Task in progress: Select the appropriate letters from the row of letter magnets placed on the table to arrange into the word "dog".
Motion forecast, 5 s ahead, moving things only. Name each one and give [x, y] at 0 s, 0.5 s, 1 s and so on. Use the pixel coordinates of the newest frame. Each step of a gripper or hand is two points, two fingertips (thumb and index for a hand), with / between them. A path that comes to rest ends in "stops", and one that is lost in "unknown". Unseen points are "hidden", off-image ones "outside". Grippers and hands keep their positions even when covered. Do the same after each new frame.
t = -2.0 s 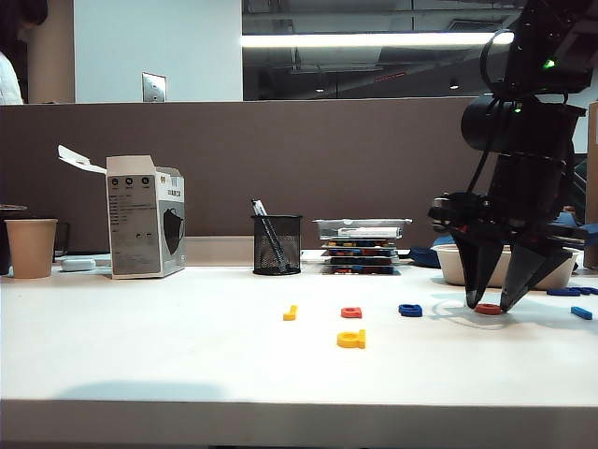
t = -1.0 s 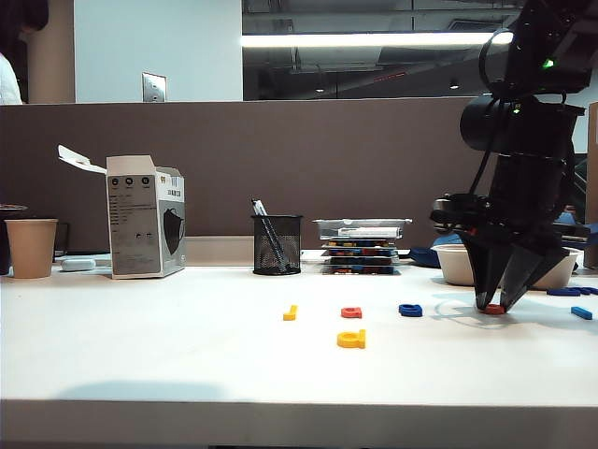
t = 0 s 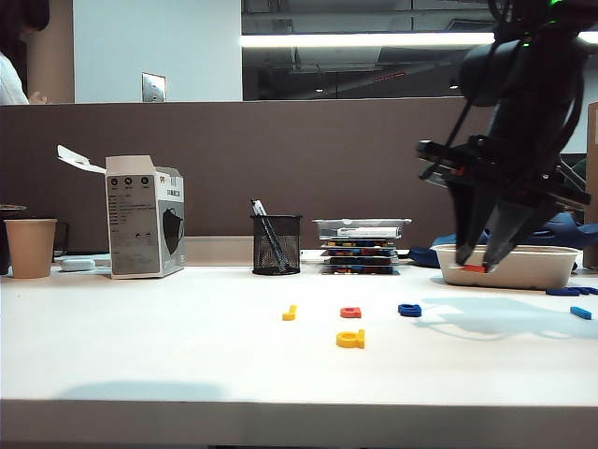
red letter o magnet: [473, 268] [420, 275] [411, 305] [403, 330] [400, 339] [397, 340] [393, 339] [405, 340] [406, 334] [403, 320] [406, 343]
robot's right gripper: [461, 264]/[482, 270] [404, 269]/[426, 275] [416, 326]/[441, 332] [387, 321]/[411, 327] [392, 335]/[416, 341] [381, 331]/[419, 340] [379, 329]/[430, 341] [395, 333]/[435, 340] [390, 331]/[435, 340] [389, 308]/[413, 313] [406, 313]/[425, 317]

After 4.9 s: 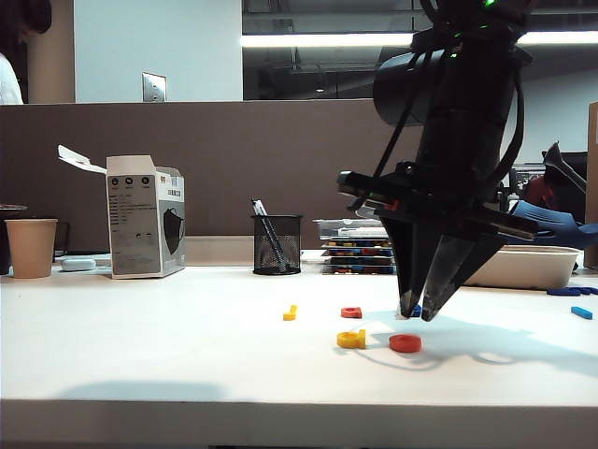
dark blue letter g magnet: [410, 310] [410, 310] [410, 310] [410, 310] [410, 310] [414, 310] [426, 298] [449, 280] [459, 300] [460, 323] [468, 340]
bystander's hand: outside outside outside outside outside outside outside outside outside [60, 22]/[71, 18] [62, 10]/[70, 6]
robot's right gripper: [404, 313]/[424, 317] [394, 293]/[414, 297] [390, 249]/[425, 249] [390, 296]/[434, 296] [385, 305]/[428, 308] [393, 308]/[428, 310] [410, 311]/[432, 312] [433, 276]/[456, 277] [465, 288]/[490, 289] [445, 320]/[471, 321] [453, 332]/[479, 333]

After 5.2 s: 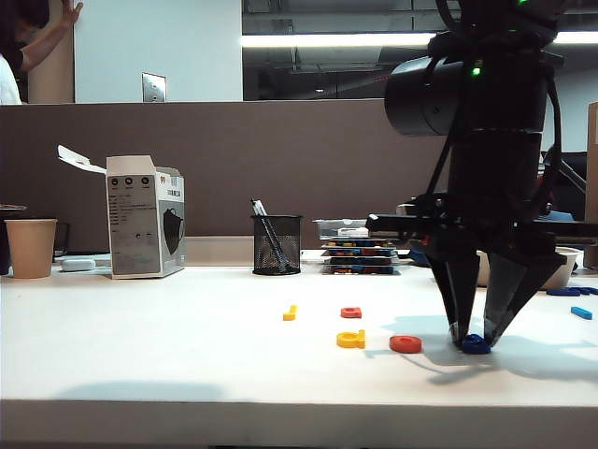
robot's right gripper: [460, 341]/[487, 341] [451, 342]/[487, 343] [445, 329]/[487, 331] [440, 220]/[477, 225] [553, 72]/[554, 72] outside outside stops

